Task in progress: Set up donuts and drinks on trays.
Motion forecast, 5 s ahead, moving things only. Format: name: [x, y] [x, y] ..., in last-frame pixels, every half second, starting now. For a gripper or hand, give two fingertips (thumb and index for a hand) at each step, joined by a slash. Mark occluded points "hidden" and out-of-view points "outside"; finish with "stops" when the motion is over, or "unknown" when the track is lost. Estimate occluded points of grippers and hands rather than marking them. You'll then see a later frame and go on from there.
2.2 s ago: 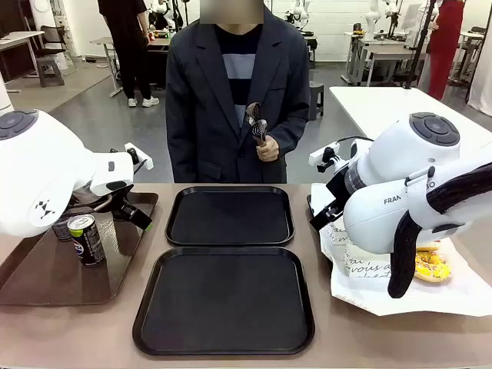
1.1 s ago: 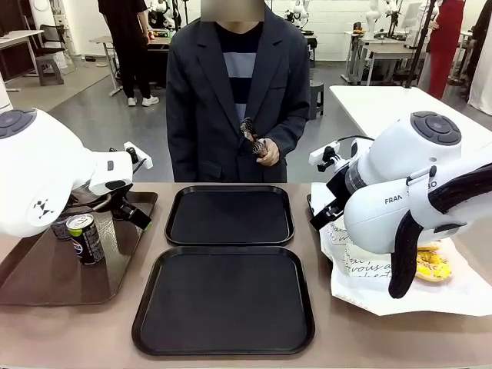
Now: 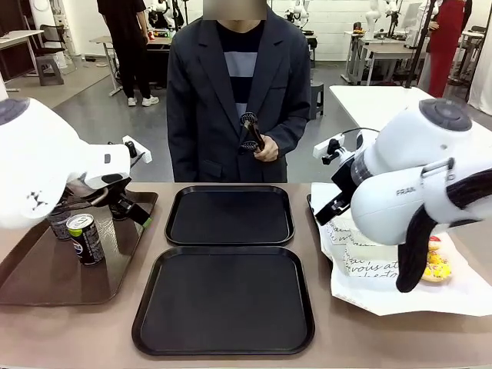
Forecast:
chocolate sprinkle donut: hidden hidden [397, 211] [397, 211] [397, 211] [397, 211] [397, 211] [397, 211] [397, 211] [397, 211] [391, 199]
metal tongs: [253, 136] [253, 137] [252, 138] [252, 138] [252, 137] [252, 136] [278, 139] [320, 145] [363, 151] [430, 166] [425, 168]
hand on the right: [261, 136]/[254, 155] [260, 136]/[254, 155] [260, 137]/[254, 156] [259, 137]/[254, 156] [260, 137]/[254, 156] [260, 137]/[254, 156] [286, 138]/[283, 155] [329, 138]/[330, 154] [372, 138]/[377, 153] [432, 157]/[441, 173] [427, 163]/[434, 179]
robot's left gripper: [144, 224]/[120, 206] [109, 227]/[86, 209] [93, 212]/[70, 188] [95, 196]/[73, 186] [34, 139]/[33, 164] outside outside outside stops
robot's right gripper: [349, 203]/[323, 221] [404, 191]/[374, 211] [420, 190]/[390, 213] [424, 206]/[396, 212] [487, 216]/[478, 189] outside outside outside stops

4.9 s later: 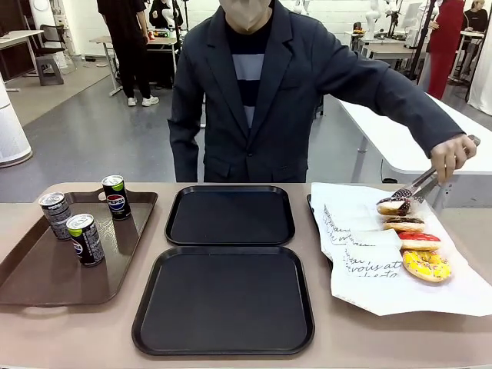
chocolate sprinkle donut: [395, 208] [374, 166] [351, 144] [314, 133] [236, 156] [241, 185] [251, 228] [275, 309] stops
printed paper donut holder: [351, 218] [351, 218] [341, 211] [288, 184] [232, 182] [242, 205] [255, 241] [274, 315] stops
metal tongs: [434, 170] [386, 159] [345, 154] [321, 146] [271, 153] [281, 147] [291, 143] [296, 144] [285, 144] [272, 143] [263, 139]
hand on the left: outside [247, 165]/[248, 173] [319, 193]/[325, 203] [272, 170]/[279, 187] [218, 166]/[219, 183] [222, 187]/[225, 207] [231, 222]/[234, 245] [246, 276]/[247, 296] [222, 199]/[225, 208] [187, 181]/[183, 189] outside
hand on the right: [435, 166]/[442, 183] [393, 151]/[401, 165] [343, 156]/[342, 167] [327, 148]/[323, 160] [282, 149]/[282, 160] [287, 151]/[282, 162] [292, 151]/[284, 163] [294, 149]/[286, 162] [286, 153]/[278, 164] [274, 153]/[264, 163] [264, 149]/[254, 159]
robot's left gripper: outside outside [44, 207]/[10, 204] [70, 221]/[34, 217] [65, 221]/[28, 217] [90, 226]/[50, 219] [96, 228]/[56, 223] [98, 227]/[58, 225] [102, 232]/[64, 231] [91, 237]/[80, 236] [92, 236]/[76, 236]

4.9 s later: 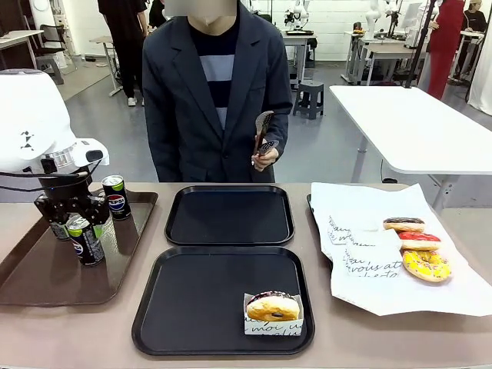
chocolate glazed donut: [404, 226] [404, 226] [404, 226] [404, 226] [403, 216] [403, 206] [393, 166] [359, 143] [295, 137] [235, 164] [235, 171]
printed paper donut holder: [354, 231] [354, 231] [354, 231] [354, 231] [354, 231] [354, 231] [354, 230] [338, 221] [268, 185] [237, 182] [237, 183]
black Pepsi can: [86, 240] [66, 229] [49, 225] [32, 221] [97, 241] [162, 262] [196, 273] stops
metal tongs: [263, 139] [263, 139] [327, 151] [392, 162] [410, 170] [427, 177] [396, 162] [357, 153] [318, 144] [277, 155] [288, 142]
hand on the left: outside outside outside outside outside [245, 165]/[248, 176] [306, 199]/[313, 211] [320, 208]/[327, 220] [259, 169]/[266, 181] outside [221, 176]/[223, 187]
hand on the right: [264, 149]/[254, 159] [264, 147]/[253, 158] [330, 149]/[329, 162] [396, 151]/[406, 167] [413, 157]/[424, 172] [429, 163]/[442, 178] [399, 157]/[402, 169] [357, 155]/[356, 166] [330, 144]/[326, 158] [288, 151]/[286, 161] [295, 150]/[289, 160]
robot's left gripper: [90, 237]/[80, 236] [76, 223]/[49, 221] [35, 209]/[5, 205] [49, 215]/[20, 211] [113, 219]/[88, 214] [173, 259]/[151, 249] [212, 277]/[192, 264] [211, 277]/[191, 263] [209, 278]/[190, 264] [214, 275]/[190, 257] [208, 254]/[176, 233]

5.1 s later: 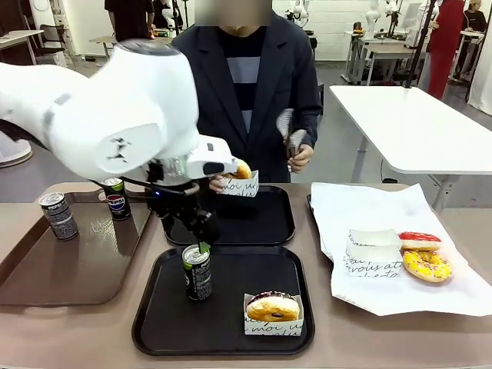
chocolate glazed donut: [234, 172] [261, 233] [271, 265] stops
red glazed donut: [419, 242] [419, 242] [419, 242] [419, 242] [419, 242] [419, 242] [419, 242] [419, 242] [419, 242] [419, 242] [413, 233]
printed paper donut holder: [238, 183] [265, 244] [273, 272] stops
metal tongs: [291, 139] [301, 137] [302, 137] [292, 137] [271, 134] [261, 130] [258, 130] [292, 136] [334, 144] [409, 177] [450, 194]
hand on the left: [221, 176]/[223, 187] [242, 224]/[248, 246] [242, 230]/[243, 247] [212, 172]/[208, 181] outside outside outside outside outside outside outside
hand on the right: [297, 150]/[290, 160] [298, 145]/[291, 157] [298, 146]/[291, 156] [291, 150]/[283, 158] [272, 148]/[262, 155] [262, 142]/[253, 150] [260, 143]/[251, 150] [298, 144]/[294, 156] [345, 146]/[348, 162] [416, 164]/[427, 182] [454, 172]/[469, 190]
robot's left gripper: [203, 249]/[170, 228] [142, 239]/[107, 221] [120, 239]/[83, 222] [122, 235]/[85, 218] [90, 168]/[50, 163] [54, 184]/[13, 182] [55, 189]/[16, 188] [54, 190]/[15, 189] [66, 198]/[28, 197] [74, 201]/[38, 201] [73, 205]/[37, 205]

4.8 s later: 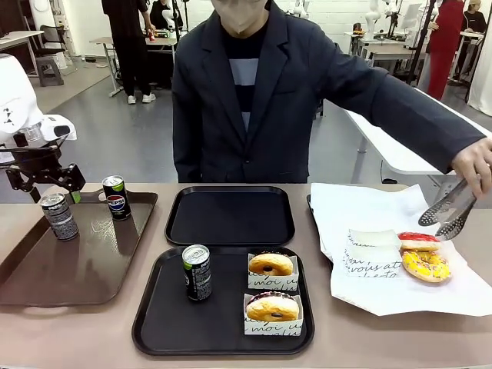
red glazed donut: [419, 242] [405, 219] [391, 197] [366, 174] [340, 157] [342, 151] [354, 146] [357, 144] [351, 140] [307, 130] [248, 121]
printed paper donut holder: [374, 244] [374, 244] [374, 244] [374, 244] [374, 244] [374, 244] [374, 244] [369, 242] [350, 228] [237, 191] [202, 168]
black Pepsi can: [59, 216] [58, 216] [56, 217] [54, 215] [39, 212] [20, 211] [21, 211] [67, 198] [125, 197] [135, 214] [17, 231]
metal tongs: [459, 200] [438, 185] [416, 170] [375, 162] [331, 163] [332, 161] [340, 157] [342, 156] [336, 154] [305, 146] [271, 138]
hand on the left: outside outside outside outside outside outside [301, 200]/[308, 212] [333, 217]/[334, 230] [334, 211]/[337, 229] [222, 178]/[224, 191] [188, 153]/[191, 168]
hand on the right: [462, 177]/[478, 196] [441, 164]/[455, 180] [419, 151]/[431, 165] [374, 150]/[379, 161] [324, 160]/[322, 172] [324, 160]/[321, 172] [328, 155]/[323, 166] [329, 153]/[323, 165] [325, 151]/[320, 163] [309, 150]/[302, 162] [281, 136]/[278, 149]
robot's left gripper: [75, 202]/[38, 202] [71, 209]/[35, 209] [61, 215]/[49, 215] [55, 215]/[54, 215] [54, 205]/[30, 204] [24, 207]/outside [28, 207]/[1, 206] [78, 186]/[53, 184] [141, 195]/[120, 191] [143, 210]/[122, 206] [25, 224]/[4, 220]

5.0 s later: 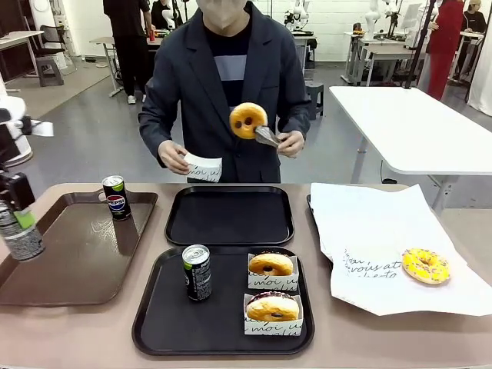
red glazed donut: [248, 121] [218, 138] [214, 145] [227, 162] [242, 183] [257, 208] [264, 218] stops
printed paper donut holder: [202, 168] [212, 157] [215, 155] [230, 173] [244, 192] [259, 215] [265, 224] stops
black Pepsi can: [17, 231] [22, 232] [29, 232] [91, 224] [105, 222] [48, 231] [59, 225] [139, 208] [157, 205] [130, 205] [104, 205]
metal tongs: [271, 138] [257, 135] [258, 130] [281, 131] [295, 132] [296, 131] [285, 131] [274, 129] [278, 129] [299, 133] [320, 137]
hand on the left: [188, 153]/[191, 168] [198, 144]/[201, 156] [199, 141]/[203, 153] [212, 160]/[217, 173] [222, 175]/[227, 189] [229, 186]/[228, 200] [192, 173]/[189, 181] outside [191, 166]/[185, 176] [260, 200]/[258, 213] [328, 234]/[330, 250]
hand on the right: [281, 136]/[278, 149] [267, 128]/[265, 138] [271, 127]/[269, 138] [289, 135]/[282, 147] [299, 140]/[290, 152] [300, 139]/[290, 152] [291, 142]/[281, 153] [281, 141]/[271, 151] [283, 140]/[273, 151] [296, 140]/[290, 152] [310, 139]/[307, 154]
robot's left gripper: [25, 224]/[4, 220] [31, 227]/[10, 222] [40, 228]/[19, 222] [113, 216]/[96, 211] [145, 216]/[129, 212] [40, 232]/[27, 223] [65, 223]/[50, 214] [152, 207]/[135, 199] [167, 204]/[149, 197] [166, 204]/[148, 197] [108, 203]/[92, 192]

